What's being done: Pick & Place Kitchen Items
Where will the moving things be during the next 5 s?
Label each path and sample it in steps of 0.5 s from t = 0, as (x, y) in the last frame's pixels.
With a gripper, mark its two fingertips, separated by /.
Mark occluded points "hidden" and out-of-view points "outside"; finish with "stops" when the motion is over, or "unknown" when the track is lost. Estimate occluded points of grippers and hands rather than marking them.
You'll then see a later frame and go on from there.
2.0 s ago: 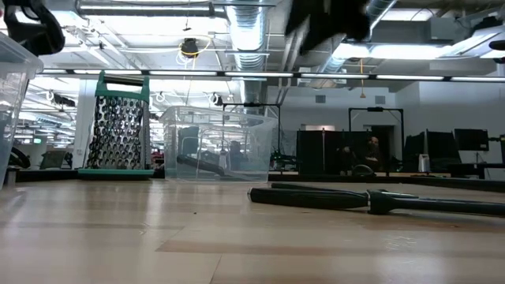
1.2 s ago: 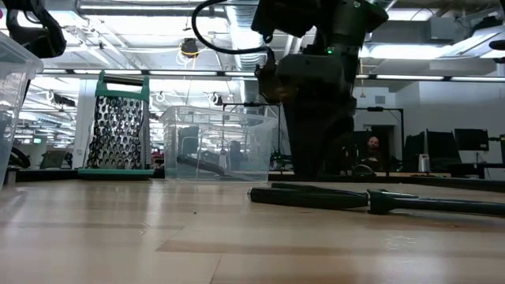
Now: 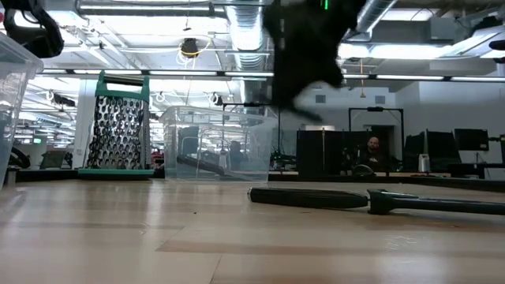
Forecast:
black-handled knife: (301, 113) hidden hidden hidden hidden hidden hidden hidden hidden hidden (305, 148)
red-handled utensil: hidden (2, 16) (2, 19) (2, 22) (2, 24) (2, 26) (3, 29) (5, 47) (8, 68) (10, 84) (10, 86)
robot's left gripper: outside outside outside outside outside outside outside outside outside outside (219, 51)/(219, 51)
robot's right gripper: (273, 106)/(276, 108) outside outside outside outside outside outside outside outside outside outside

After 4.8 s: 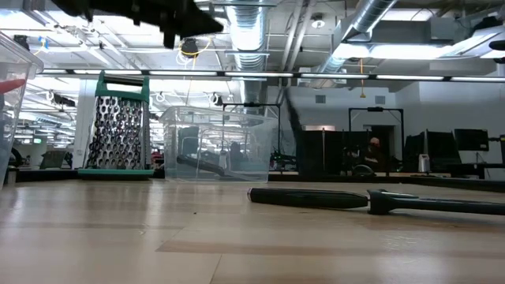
black-handled knife: (296, 126) (319, 180) (329, 182) (329, 182) (329, 182) (329, 182) (331, 182) (334, 153) (314, 87) (261, 65) (227, 94)
robot's left gripper: (222, 25)/(222, 25) (215, 47)/(215, 44) (207, 31)/(200, 11) (204, 28)/(197, 5) (199, 21)/outside (199, 19)/outside (196, 16)/outside (186, 3)/outside outside outside outside
robot's right gripper: outside (303, 24)/(315, 35) (293, 119)/(306, 121) (299, 173)/(324, 173) (303, 178)/(329, 178) (308, 193)/(331, 193) (324, 191)/(329, 191) (333, 164)/(337, 164) (324, 85)/(327, 86) (276, 66)/(276, 65) (253, 99)/(253, 97)

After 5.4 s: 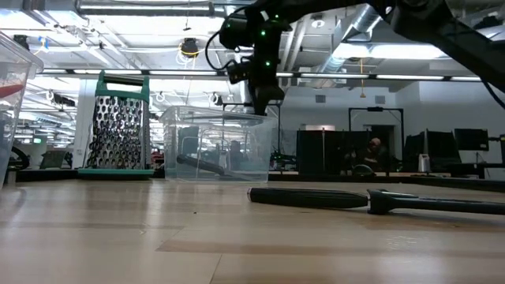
black-handled knife: (227, 116) (226, 118) (226, 135) (230, 158) (234, 174) stops
robot's right gripper: (259, 116)/(258, 114) (254, 119)/(254, 118) (254, 136)/(254, 134) (247, 132)/(247, 129) (268, 31)/(274, 35) outside/(326, 19) (355, 97)/(349, 111) (346, 188)/(341, 188) (356, 218)/(354, 214) (336, 203)/(336, 202) outside

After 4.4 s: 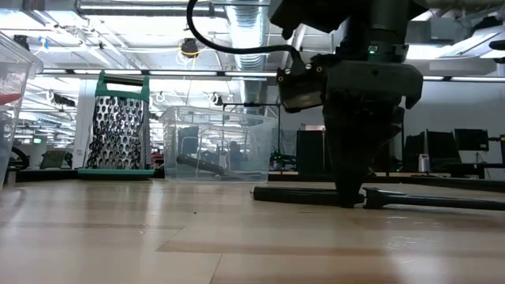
black knife-sharpening rod: (373, 199) hidden hidden hidden hidden (225, 39) (225, 74) (225, 109) (223, 135) (219, 151) (215, 166)
red-handled utensil: (9, 99) (9, 99) (9, 101) (9, 102) (8, 104) (8, 105) (8, 107) (8, 109) (8, 111) (7, 114) (6, 117)
robot's right gripper: (346, 214)/(346, 213) (257, 46)/(259, 53) outside outside outside (219, 32)/(221, 34) (214, 101)/(216, 101) (212, 121)/(214, 122) (217, 126)/(219, 126) (217, 126)/(221, 127) (228, 50)/(238, 63)

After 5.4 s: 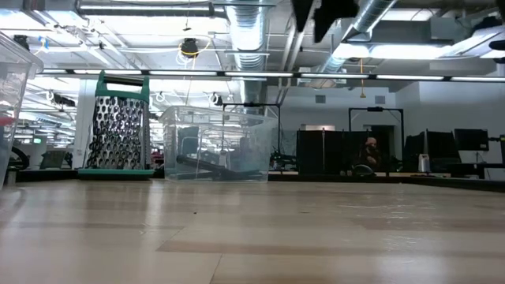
red-handled utensil: (6, 121) (6, 125) (5, 135) (3, 152) (2, 170) (2, 175) stops
pink spatula: hidden hidden hidden hidden hidden hidden (503, 215) (501, 213) (501, 213) hidden (457, 199)
robot's right gripper: (301, 32)/(316, 43) (419, 86)/(390, 98) outside/(456, 156) (468, 146)/(464, 147) (503, 168)/(503, 168) outside (457, 217)/(457, 217) (403, 159)/(402, 159) outside outside (403, 204)/(403, 204)

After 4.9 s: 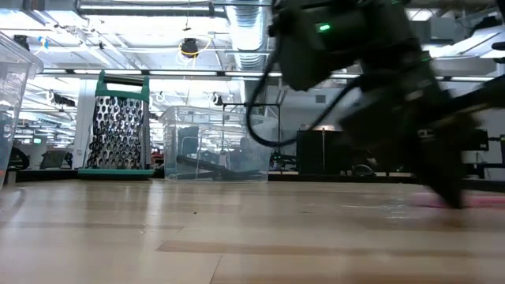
pink spatula: (466, 200) (432, 196) (433, 197) (433, 197) (432, 192) (363, 151) hidden hidden hidden hidden hidden
robot's right gripper: (437, 213)/(437, 213) (331, 170)/(331, 170) (381, 136)/(375, 133) (416, 203)/(398, 192) (403, 210)/(397, 207) (324, 165)/(324, 164) outside outside outside outside outside

